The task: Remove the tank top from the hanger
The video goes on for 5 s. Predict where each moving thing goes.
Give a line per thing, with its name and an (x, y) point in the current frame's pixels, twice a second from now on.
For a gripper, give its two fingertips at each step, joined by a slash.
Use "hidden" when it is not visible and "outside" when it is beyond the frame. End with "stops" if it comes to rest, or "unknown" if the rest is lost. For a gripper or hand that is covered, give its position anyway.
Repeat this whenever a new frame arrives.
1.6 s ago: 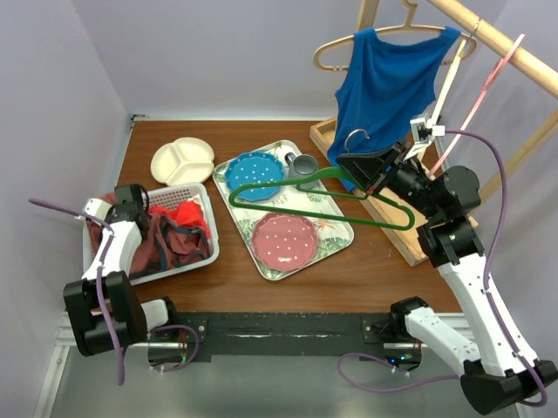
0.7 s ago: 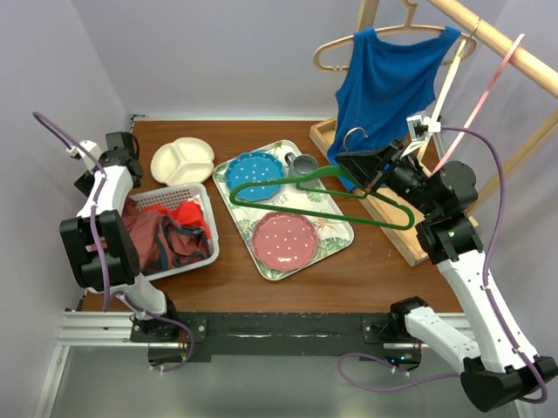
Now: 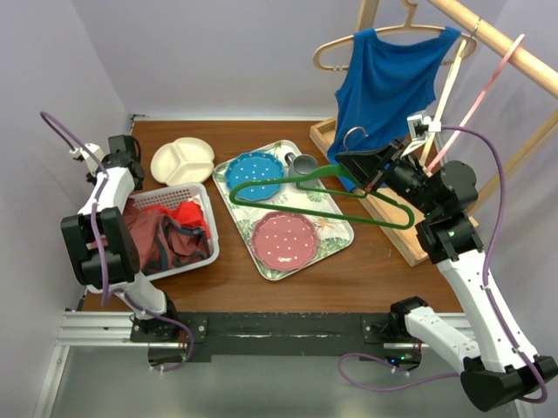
green hanger: (324, 195) (325, 195) (326, 195) (326, 195) (324, 196) (321, 189) (318, 168) (315, 146) (349, 115) (389, 88) (420, 73)
robot's left gripper: (103, 200)/(103, 200) (117, 198)/(117, 198) (132, 239)/(137, 233) (107, 212)/(125, 184) (191, 159)/(210, 165) (238, 194)/(242, 207) (252, 210)/(252, 210) (250, 177)/(250, 178) (290, 141)/(290, 141) (332, 101)/(333, 102) (359, 98)/(359, 98)
robot's right gripper: (338, 155)/(338, 155) (338, 155)/(338, 155) (342, 156)/(342, 156) (341, 154)/(341, 154) (325, 158)/(325, 158) (314, 158)/(314, 158) (315, 154)/(315, 154) (322, 161)/(340, 143) (330, 208)/(342, 182) (335, 236)/(345, 206) (341, 239)/(350, 207)

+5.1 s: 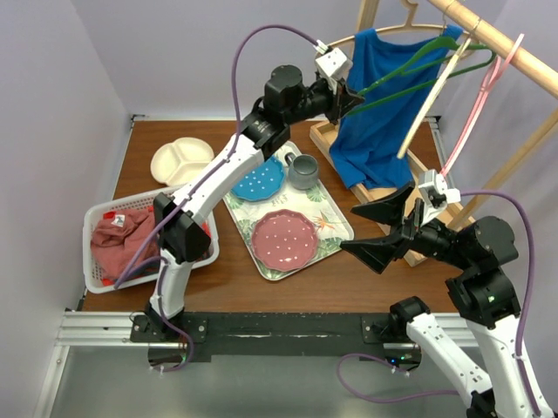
green hanger: (423, 71) (412, 104) (398, 142) (344, 282) (344, 285) (344, 288) (344, 288) (345, 288) (348, 287) (349, 279) (344, 257)
robot's left gripper: (364, 98)/(364, 98) (368, 98)/(374, 105) (351, 102)/(352, 103) (317, 154)/(328, 164) (259, 156)/(277, 166) (239, 186)/(258, 196) (234, 189)/(254, 198) (235, 192)/(256, 201) (241, 210)/(260, 218) (251, 215)/(269, 225) (285, 225)/(295, 238)
robot's right gripper: (341, 239)/(351, 208) (343, 238)/(352, 207) (345, 232)/(356, 201) (349, 216)/(367, 193) (348, 218)/(364, 221) (347, 233)/(355, 238) (349, 237)/(357, 242) (348, 237)/(355, 242) (352, 240)/(353, 242) (353, 226)/(354, 227) (326, 208)/(327, 208)

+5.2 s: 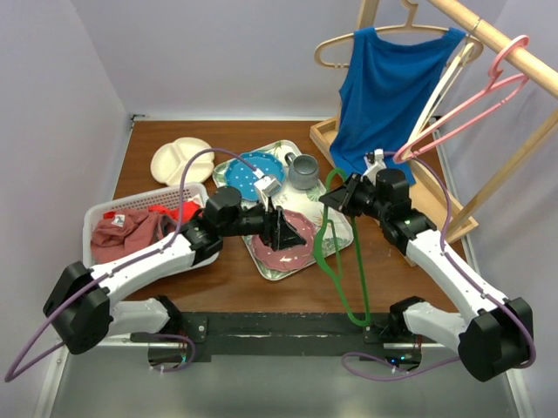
green hanger: (340, 246) (329, 238) (311, 203) (280, 164) (269, 170) (258, 175) (273, 203) (286, 214) (298, 223) (296, 217) (295, 215)
cream hanger with metal hook: (439, 92) (440, 93) (448, 100) (455, 105) (448, 100) (440, 95) stops
robot's left gripper: (296, 232)/(306, 242) (311, 244)/(311, 244) (292, 210)/(292, 210) (271, 175)/(272, 175) (260, 173)/(261, 173) (245, 178)/(261, 175) (220, 168)/(243, 185) (238, 189)/(250, 217) (250, 191)/(257, 219) (249, 192)/(252, 205) (243, 203)/(244, 209)
robot's right gripper: (321, 200)/(322, 200) (307, 196)/(309, 196) (315, 181)/(331, 172) (304, 212)/(318, 191) (300, 201)/(307, 190) (303, 202)/(303, 201) (303, 229)/(304, 229) (310, 230)/(311, 229) (325, 232)/(325, 231) (340, 228)/(340, 227) (338, 223)/(339, 222)

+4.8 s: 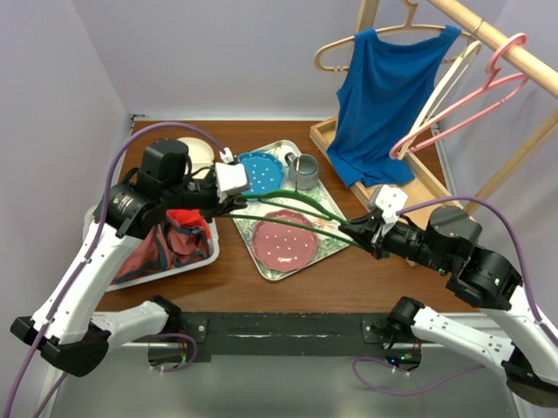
green hanger: (295, 215) (296, 216) (303, 208) (315, 178) (303, 188) (295, 194) (293, 195) (292, 195) (293, 192) (294, 189) (295, 186)
robot's left gripper: (246, 200)/(247, 203) (243, 197)/(245, 206) (249, 200)/(249, 201) (254, 206)/(254, 206) (247, 211)/(247, 211) (246, 215)/(246, 215) (248, 216)/(248, 216) (250, 215)/(250, 215) (250, 215)/(250, 215) (247, 212)/(247, 212) (245, 209)/(246, 209)
robot's right gripper: (339, 224)/(339, 223) (340, 223)/(341, 222) (353, 221)/(353, 220) (336, 225)/(353, 192) (320, 198)/(338, 162) (301, 186)/(310, 148) (314, 170)/(311, 143) (314, 169)/(309, 148) (304, 171)/(298, 156) (304, 164)/(300, 151) (302, 171)/(299, 141)

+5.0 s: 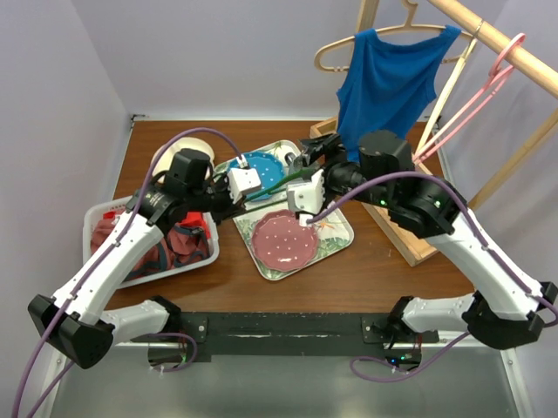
green hanger: (295, 185) (344, 129) (370, 108) (371, 98) (367, 85) (369, 86) (363, 98) (357, 102) (361, 98) (369, 91) (374, 85)
robot's left gripper: (246, 209)/(246, 209) (278, 162)/(278, 163) (317, 126)/(318, 127) (311, 145)/(311, 145) (299, 131)/(299, 131) (300, 141)/(300, 141) (298, 142)/(298, 142) (286, 153)/(287, 153) (291, 149)/(291, 149) (298, 143)/(298, 144) (297, 135)/(301, 140)
robot's right gripper: (302, 173)/(299, 143) (309, 270)/(304, 238) (317, 297)/(312, 252) (309, 154)/(336, 134) (312, 135)/(319, 142) (304, 124)/(310, 132) (295, 126)/(295, 126) (297, 125)/(297, 125) (284, 122)/(288, 127) (283, 123)/(287, 127) (292, 121)/(293, 121)

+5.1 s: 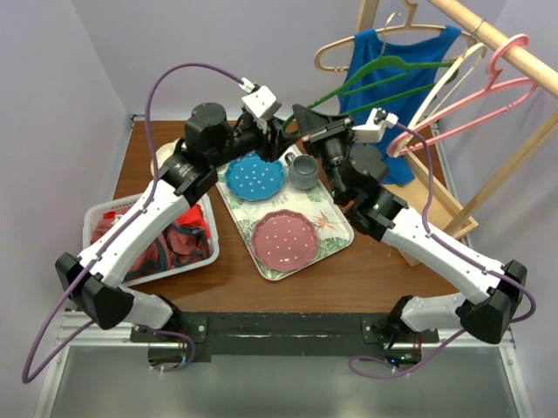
green hanger: (375, 84) (379, 71) (395, 68) (405, 64) (406, 61) (399, 58) (401, 62) (390, 60) (391, 56) (398, 60) (406, 65)
pink hanger: (470, 107) (469, 107) (472, 107) (474, 106) (473, 104) (468, 102) (470, 104) (473, 102) (483, 93) (485, 88) (481, 89)
cream hanger with metal hook: (440, 93) (439, 92) (439, 90) (440, 89) (441, 87) (441, 85) (439, 88) (437, 88) (437, 84) (444, 74) (446, 75)
robot's left gripper: (287, 124)/(298, 137) (245, 114)/(274, 134) (227, 121)/(261, 139) (228, 123)/(262, 141) (226, 124)/(260, 142) (227, 126)/(260, 144) (228, 129)/(261, 147) (222, 127)/(256, 146) (217, 130)/(251, 148) stops
robot's right gripper: (298, 107)/(298, 107) (305, 84)/(305, 85) (329, 65)/(329, 66) (340, 58)/(340, 59) (336, 52)/(336, 53) (330, 48)/(330, 49) (331, 60)/(331, 61) (310, 72)/(310, 73) (324, 55)/(324, 56) (342, 49)/(342, 50) (347, 52)/(344, 66)

